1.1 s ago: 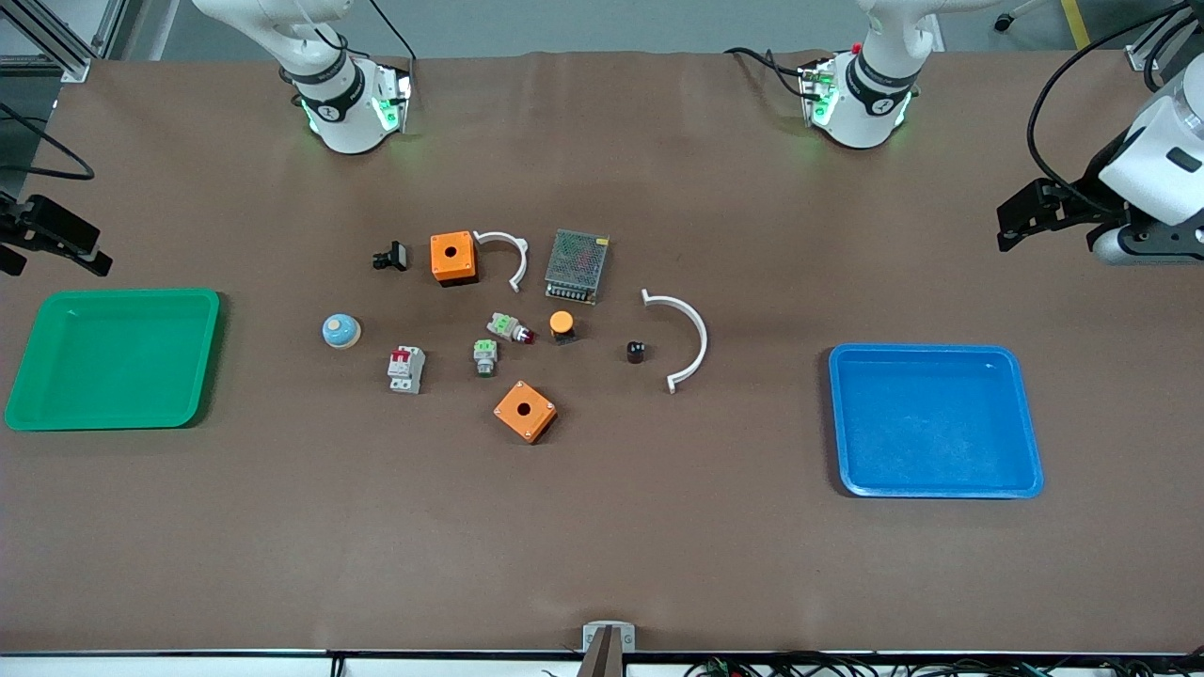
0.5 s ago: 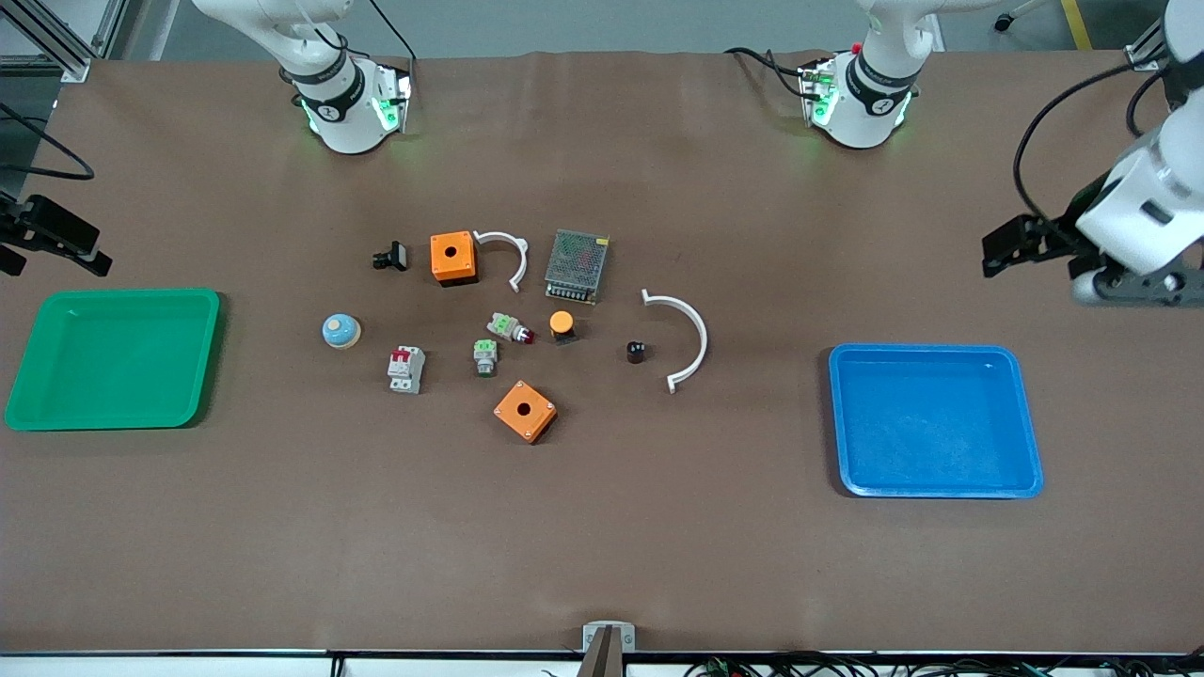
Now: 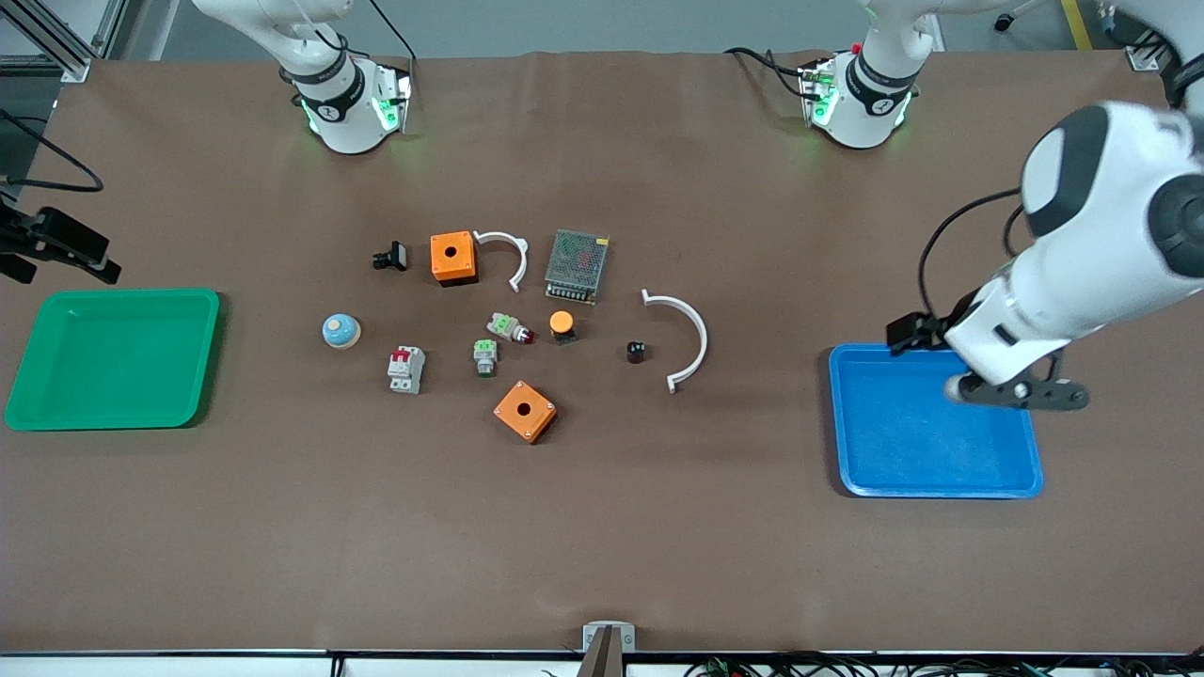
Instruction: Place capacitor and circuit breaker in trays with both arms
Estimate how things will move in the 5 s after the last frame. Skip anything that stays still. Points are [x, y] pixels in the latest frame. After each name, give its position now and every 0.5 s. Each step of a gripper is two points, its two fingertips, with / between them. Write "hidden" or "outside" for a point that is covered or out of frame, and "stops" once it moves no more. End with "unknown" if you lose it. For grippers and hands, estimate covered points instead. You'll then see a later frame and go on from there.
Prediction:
white circuit breaker with red switch: [406, 369] [406, 369] [406, 369] [406, 369] [406, 369] [406, 369] [370, 364] [330, 358] [284, 353] [143, 340] [93, 344]
small black capacitor: [636, 352] [636, 352] [636, 352] [636, 352] hidden hidden hidden hidden [667, 402] [765, 420] [844, 428]
robot's left gripper: [894, 351]/[962, 357] [804, 395]/[864, 394] [717, 396]/[768, 386] [653, 387]/[692, 369] [629, 365]/[658, 347] [625, 364]/[651, 347] [621, 361]/[641, 348] [627, 371]/[641, 361] [675, 406]/[692, 395] [771, 429]/[790, 422] [844, 433]/[864, 427]
robot's right gripper: [37, 277]/[115, 277] [120, 312]/[191, 308] [216, 351]/[282, 341] [298, 363]/[356, 360] [357, 367]/[408, 365] [376, 363]/[424, 362] [394, 364]/[419, 363] [392, 367]/[413, 366] [270, 345]/[293, 346] [109, 329]/[133, 329] [50, 340]/[73, 340]

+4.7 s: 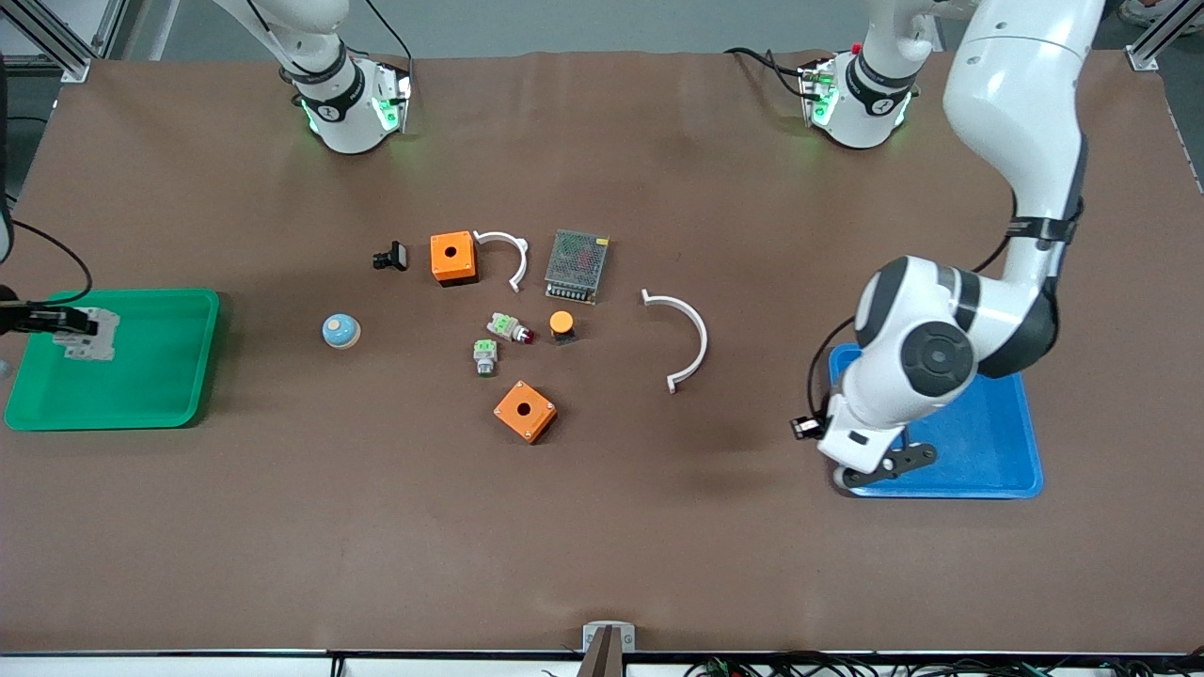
white circuit breaker with red switch: [90, 335] [94, 350] [100, 362] stops
small black capacitor: [801, 427] [870, 428] [921, 425] [946, 417] [959, 416] [959, 422] stops
robot's left gripper: [807, 432]/[826, 426] [866, 432]/[886, 426] [932, 428]/[952, 425] [941, 421]/[961, 421] [953, 421]/[972, 422] [947, 424]/[969, 426] [944, 433]/[997, 438] [976, 395]/[1045, 398] [1012, 315]/[1091, 314] [1021, 246]/[1105, 246] [1016, 223]/[1100, 223]
robot's right gripper: [70, 329]/[94, 328] [60, 347]/[83, 347] [87, 356]/[108, 356] [88, 362]/[109, 362] [37, 353]/[90, 352] [18, 293]/[80, 296] [126, 280]/[191, 285] [102, 285]/[170, 291] [48, 283]/[124, 290] [36, 284]/[113, 290] [28, 283]/[106, 290]

